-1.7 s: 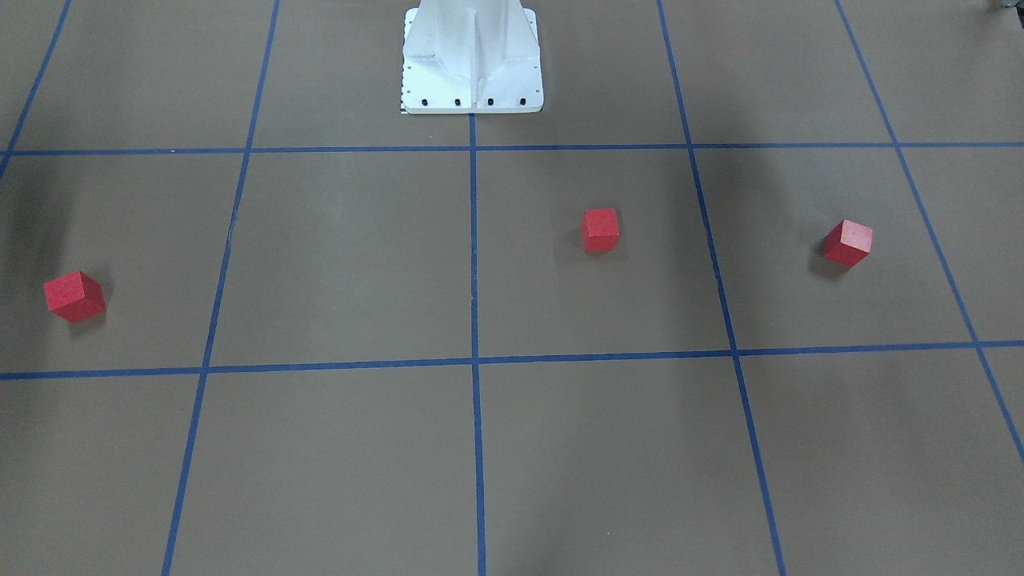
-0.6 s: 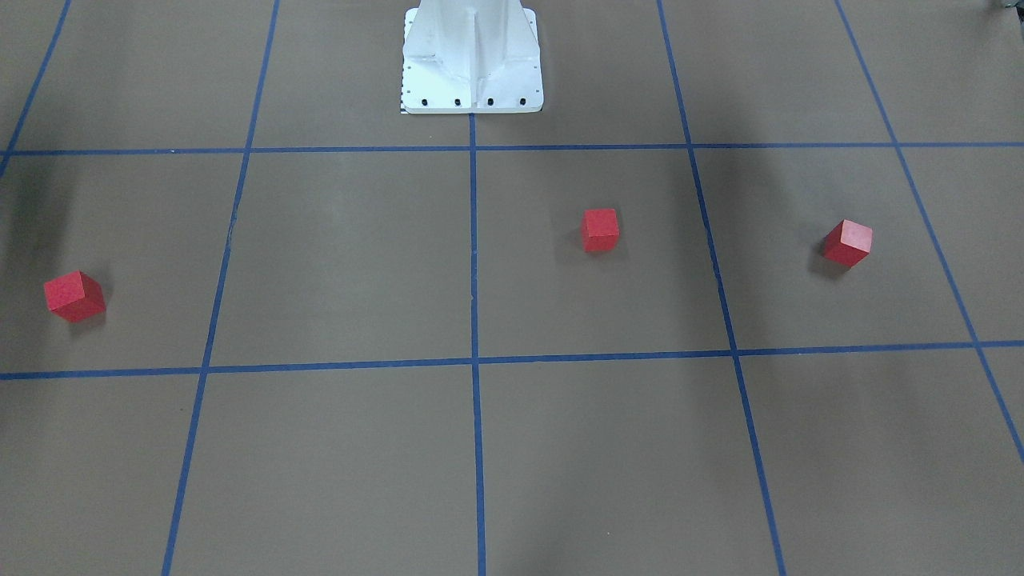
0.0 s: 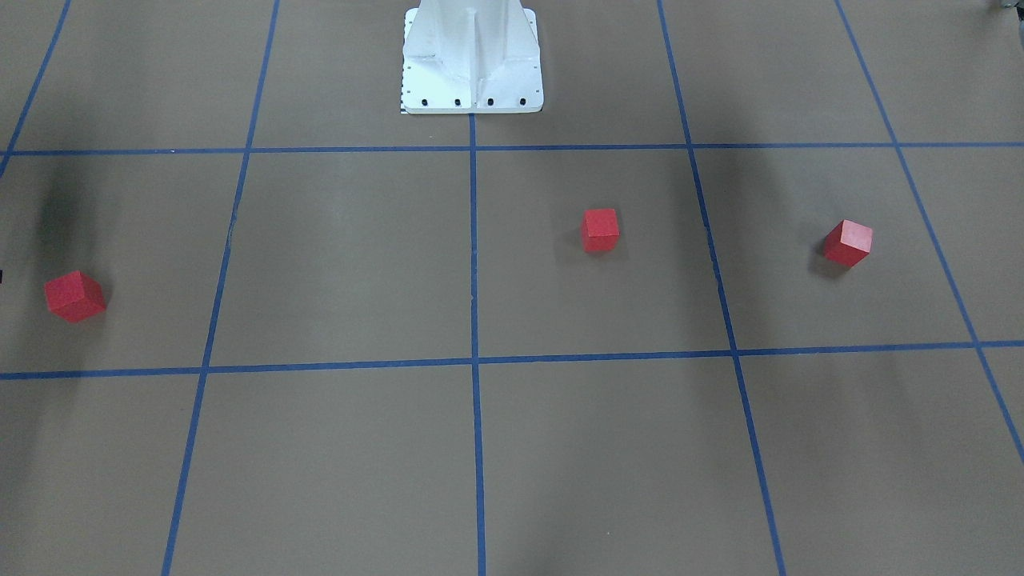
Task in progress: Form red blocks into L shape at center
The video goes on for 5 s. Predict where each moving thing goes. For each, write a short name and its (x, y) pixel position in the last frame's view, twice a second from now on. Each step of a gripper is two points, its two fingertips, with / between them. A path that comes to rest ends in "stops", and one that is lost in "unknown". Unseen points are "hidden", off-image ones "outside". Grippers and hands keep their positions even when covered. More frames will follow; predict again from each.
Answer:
red block: (75, 296) (75, 296) (75, 296) (75, 296) (124, 288) (175, 280) (294, 263) (427, 250) (456, 258) (473, 264) (475, 268)
robot's left gripper: outside outside outside outside outside outside outside/(1002, 203) outside/(996, 199) stops
robot's right gripper: (4, 277)/outside (51, 270)/outside (83, 272)/(22, 294) (99, 273)/(39, 296) (99, 284)/(43, 304) (133, 280)/(99, 292) (332, 256)/(301, 262) (459, 245)/(428, 244) (487, 262)/(456, 259) (485, 269)/(454, 268) (489, 271)/(455, 271)

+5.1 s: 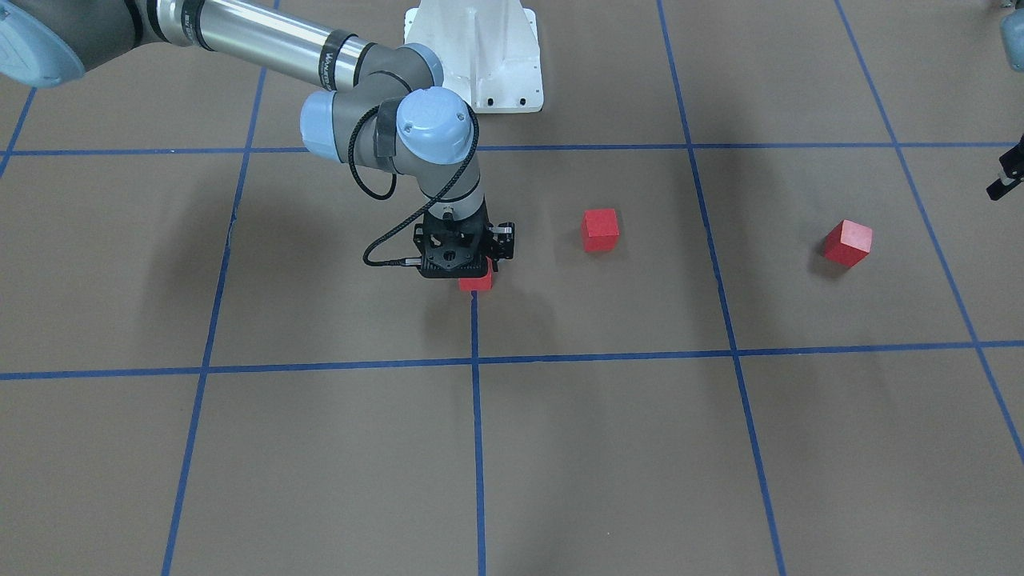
red block: (600, 229) (600, 229) (600, 229) (600, 229) (600, 229) (600, 229) (599, 230) (594, 233) (553, 258) (512, 282) (473, 306)
robot's left gripper: outside/(994, 195) (1015, 200)/(966, 188) (884, 207)/(840, 198) (715, 215)/(669, 208) (652, 221)/(605, 215) (632, 224)/(585, 218) (616, 224)/(567, 220) (608, 230)/(574, 229) (581, 237)/(551, 237) (502, 278)/(469, 280) (492, 302)/(458, 302)
robot's right gripper: (492, 270)/(453, 270) (500, 265)/(445, 268) (405, 258)/(347, 260) (293, 270)/(235, 270) (278, 272)/(219, 272) (277, 273)/(218, 273) (275, 274)/(216, 274) stops

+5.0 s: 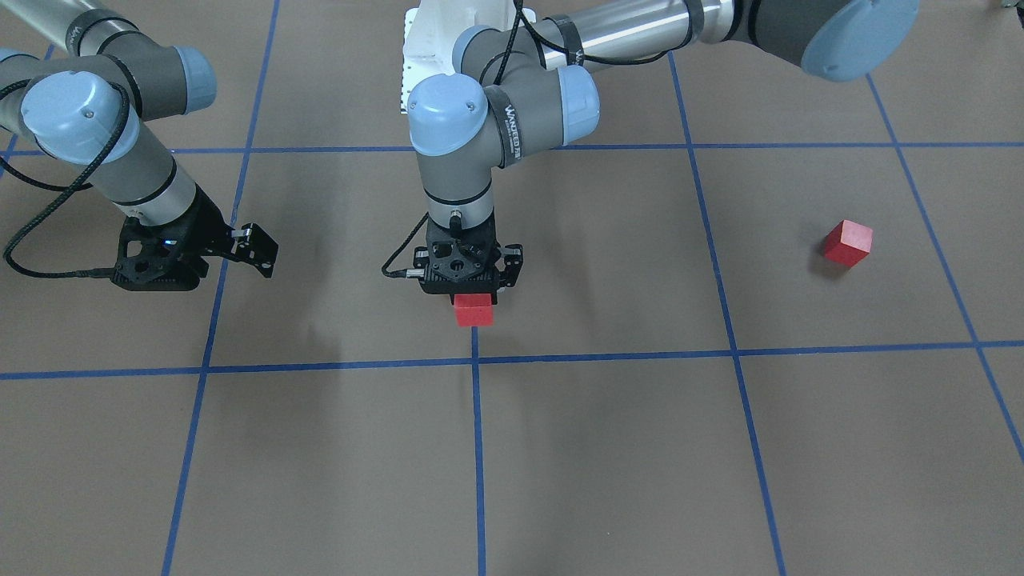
red block: (474, 306) (464, 308) (454, 310) (444, 312) (446, 306) (450, 304) (455, 302) (459, 298) (464, 292) stops
robot's left gripper: (492, 301)/(458, 302) (470, 318)/(435, 319) (460, 313)/(427, 313) (461, 309)/(429, 308) (464, 305)/(432, 304) (466, 299)/(434, 298) (470, 300)/(438, 299) (479, 297)/(447, 296) (485, 289)/(453, 287) stops
robot's right gripper: (268, 273)/(209, 273) (227, 269)/(166, 271) (204, 271)/(142, 273) stops

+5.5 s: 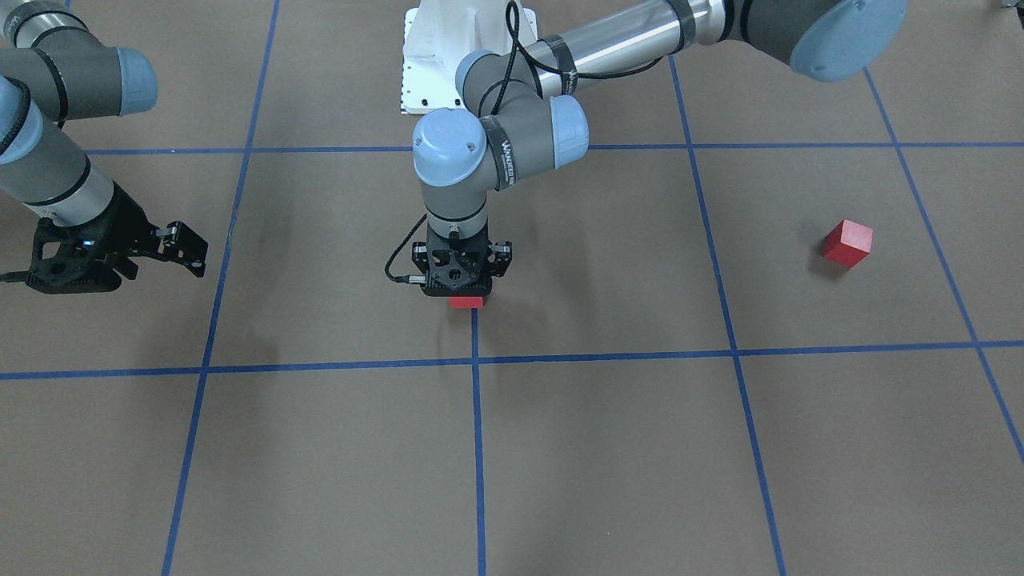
robot's left gripper: (482, 286)/(451, 286) (477, 285)/(445, 285) (476, 284)/(444, 285) (482, 282)/(437, 282) (482, 276)/(426, 276) (596, 265)/(537, 262) (795, 248)/(735, 241) (896, 252)/(837, 234) (903, 259)/(847, 236) (901, 253)/(846, 235) (876, 251)/(824, 234)

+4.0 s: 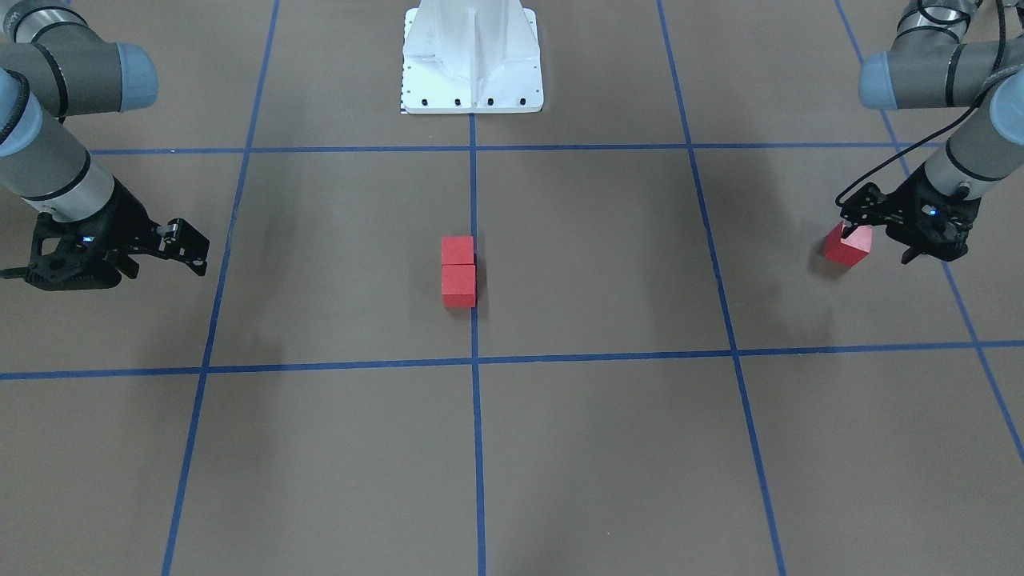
red block: (848, 243) (845, 244) (843, 244) (840, 245) (757, 239) (671, 233) (594, 245) (520, 263) (508, 269) stops
robot's left gripper: (903, 259)/(847, 236) (901, 253)/(845, 235) (876, 251)/(824, 234) (864, 253)/(816, 236) (814, 251)/(784, 241) (712, 240)/(682, 243) (559, 242)/(534, 259) (518, 259)/(506, 286) (526, 267)/(523, 295) (517, 263)/(516, 291) (509, 263)/(507, 292)

